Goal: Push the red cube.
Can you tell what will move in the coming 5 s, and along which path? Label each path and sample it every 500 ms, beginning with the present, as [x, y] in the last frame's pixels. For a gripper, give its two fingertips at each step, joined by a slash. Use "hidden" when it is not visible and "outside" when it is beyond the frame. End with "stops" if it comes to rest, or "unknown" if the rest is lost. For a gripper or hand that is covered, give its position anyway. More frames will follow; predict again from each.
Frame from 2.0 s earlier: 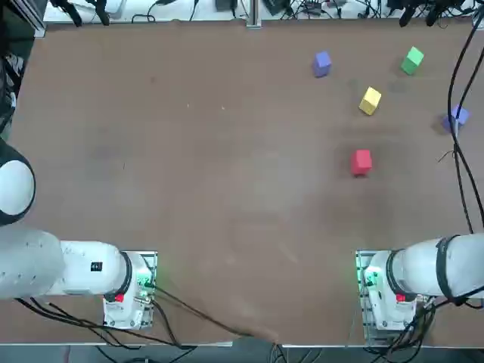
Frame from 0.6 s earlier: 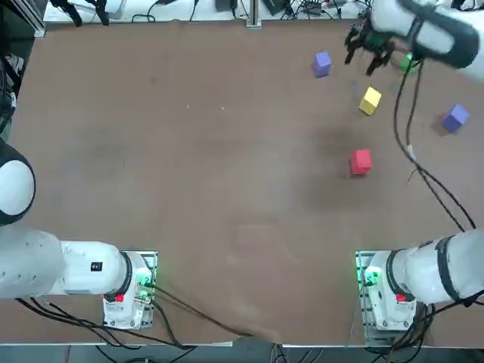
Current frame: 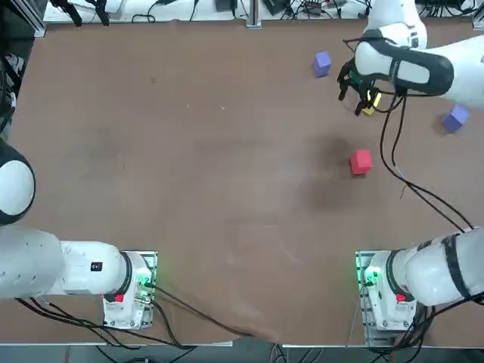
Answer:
red cube: [361, 162] [361, 162] [361, 162] [361, 162] [361, 162] [361, 162] [361, 162] [361, 162] [364, 162] [371, 161] [380, 160]
right gripper: [340, 99]/[357, 114] [338, 118]/[349, 134] [337, 139]/[345, 155] [339, 149]/[346, 165] [343, 153]/[347, 169] [345, 155]/[349, 172] [347, 157]/[351, 173] [350, 157]/[353, 173] [353, 157]/[356, 173] [359, 157]/[363, 172] [369, 157]/[372, 171]

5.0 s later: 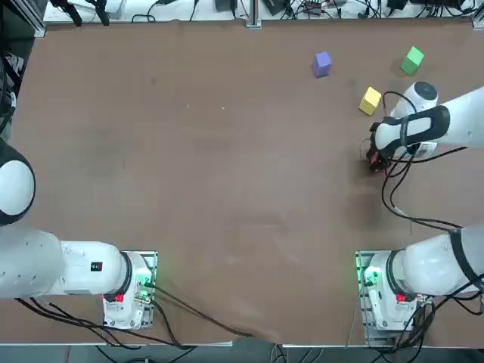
red cube: [380, 160] [393, 160] [405, 160] [418, 161] [428, 162] [436, 163] [443, 164] [450, 164] [457, 165] [459, 165] [461, 165]
right gripper: [369, 157]/[372, 171] [381, 157]/[386, 172] [393, 158]/[401, 172] [406, 159]/[414, 173] [416, 160]/[424, 175] [423, 161]/[432, 176] [430, 163]/[440, 177] [437, 163]/[448, 178] [444, 164]/[456, 178] [446, 163]/[458, 179] [445, 157]/[461, 176]

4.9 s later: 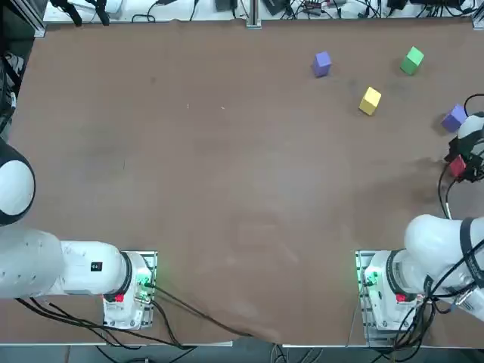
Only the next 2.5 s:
right gripper: [446, 160]/[461, 180] [443, 145]/[461, 164] [437, 102]/[458, 115] [430, 59]/[456, 66] [423, 34]/[450, 37] [413, 27]/[441, 27]

